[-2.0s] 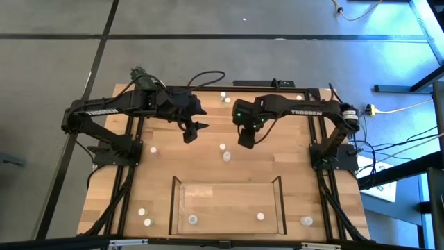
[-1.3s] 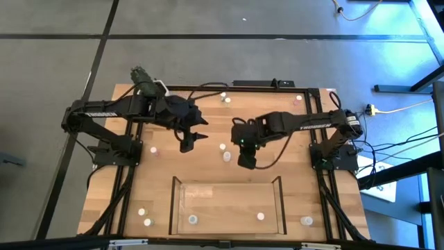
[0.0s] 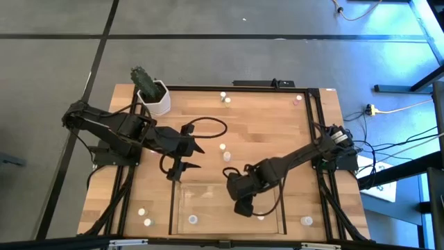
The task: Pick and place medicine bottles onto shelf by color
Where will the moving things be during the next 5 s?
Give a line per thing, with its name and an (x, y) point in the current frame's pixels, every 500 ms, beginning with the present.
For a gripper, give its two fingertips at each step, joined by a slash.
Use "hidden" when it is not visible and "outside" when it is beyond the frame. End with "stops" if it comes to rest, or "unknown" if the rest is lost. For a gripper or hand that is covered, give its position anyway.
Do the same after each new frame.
robot's left gripper: (204, 154)/(201, 167) (207, 159)/(203, 172) (204, 167)/(200, 180) (205, 174)/(200, 187) stops
robot's right gripper: (239, 198)/(240, 192) (235, 206)/(236, 200) (234, 210)/(235, 204) (236, 211)/(236, 205) (239, 216)/(240, 210) (240, 215)/(240, 208) (240, 215)/(241, 208) (239, 216)/(240, 208) (240, 217)/(240, 209) (242, 220)/(241, 211) (240, 211)/(240, 202)

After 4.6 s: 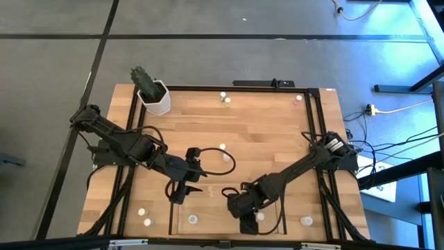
robot's left gripper: (206, 177)/(202, 190) (205, 176)/(200, 189) (206, 164)/(204, 177) (212, 146)/(212, 158) (209, 137)/(209, 148) (199, 128)/(200, 140) (191, 122)/(191, 134) (190, 120)/(191, 132) (190, 119)/(191, 132) (190, 122)/(190, 135) (190, 123)/(190, 135)
robot's right gripper: (242, 219)/(242, 210) (238, 206)/(239, 197) (235, 185)/(236, 176) (242, 166)/(243, 157) (232, 151)/(233, 142) (229, 145)/(231, 136) (219, 145)/(224, 136) (219, 144)/(225, 137) (219, 146)/(225, 138) stops

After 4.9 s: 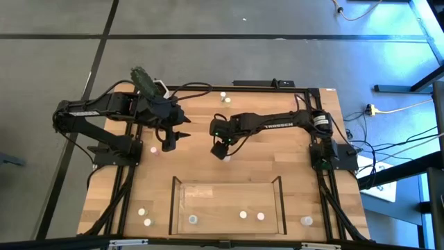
robot's left gripper: (190, 123)/(190, 135) (190, 123)/(190, 135) (190, 123)/(190, 135) (190, 123)/(190, 135) (190, 123)/(190, 135) (190, 129)/(189, 141) (194, 152)/(193, 164) (190, 168)/(186, 181) (189, 169)/(185, 181) stops
robot's right gripper: (219, 147)/(225, 140) (220, 150)/(225, 142) (220, 151)/(225, 144) (221, 149)/(224, 145) (222, 152)/(225, 148) (215, 148)/(217, 142) (215, 176)/(215, 169) (214, 192)/(214, 185) (217, 211)/(216, 205) (222, 220)/(220, 213) (223, 220)/(221, 213)

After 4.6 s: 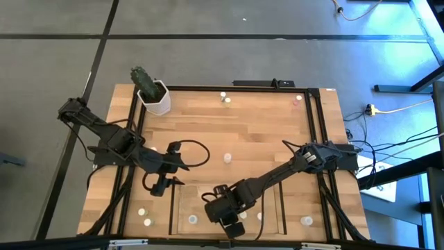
robot's left gripper: (189, 171)/(185, 184) (190, 172)/(186, 185) (190, 172)/(186, 185) (190, 172)/(186, 185) (190, 172)/(186, 185) (190, 172)/(185, 185) (190, 170)/(186, 183) (188, 158)/(188, 171) (177, 145)/(181, 155) (177, 136)/(183, 145) (180, 136)/(182, 147)
robot's right gripper: (223, 219)/(221, 213) (223, 220)/(221, 213) (223, 221)/(220, 213) (223, 221)/(220, 211) (220, 216)/(218, 205) (223, 182)/(223, 171) (223, 167)/(225, 156) (223, 162)/(225, 152) (234, 163)/(233, 153) (233, 163)/(231, 153) (228, 155)/(228, 146)

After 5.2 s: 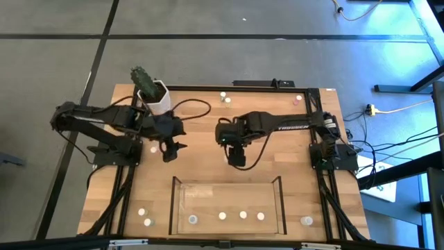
robot's left gripper: (187, 135)/(188, 147) (214, 137)/(212, 148) (222, 140)/(221, 149) (222, 142)/(221, 151) (222, 142)/(221, 151) (223, 142)/(222, 154) (228, 145)/(227, 159) (228, 147)/(228, 161) (228, 149)/(228, 162) (228, 151)/(228, 160) (228, 152)/(228, 158)
robot's right gripper: (232, 151)/(233, 142) (242, 138)/(243, 128) (246, 131)/(246, 120) (246, 139)/(245, 128) (244, 139)/(243, 128) (242, 138)/(241, 127) stops

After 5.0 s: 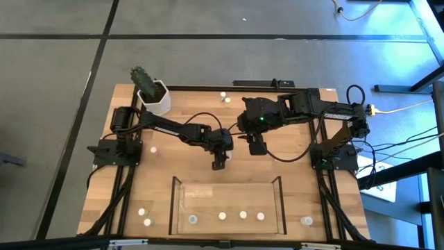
larger white medicine bottle: (228, 156) (229, 153) (217, 151) (205, 149) (198, 164) (193, 176) (193, 180) (194, 184) (199, 187) (201, 188) (200, 191)
robot's left gripper: (228, 152)/(228, 158) (228, 151)/(229, 156) (221, 145)/(222, 151) (205, 143)/(206, 149) (199, 161)/(198, 168) (193, 173)/(194, 179) (193, 174)/(193, 181) (195, 181)/(195, 188) (200, 182)/(201, 189) (201, 185)/(201, 192) (199, 189)/(199, 196)
robot's right gripper: (239, 138)/(238, 127) (239, 138)/(238, 127) (238, 137)/(237, 126) (235, 137)/(235, 126) (235, 137)/(234, 126) (235, 137)/(234, 126) (241, 158)/(236, 148) stops

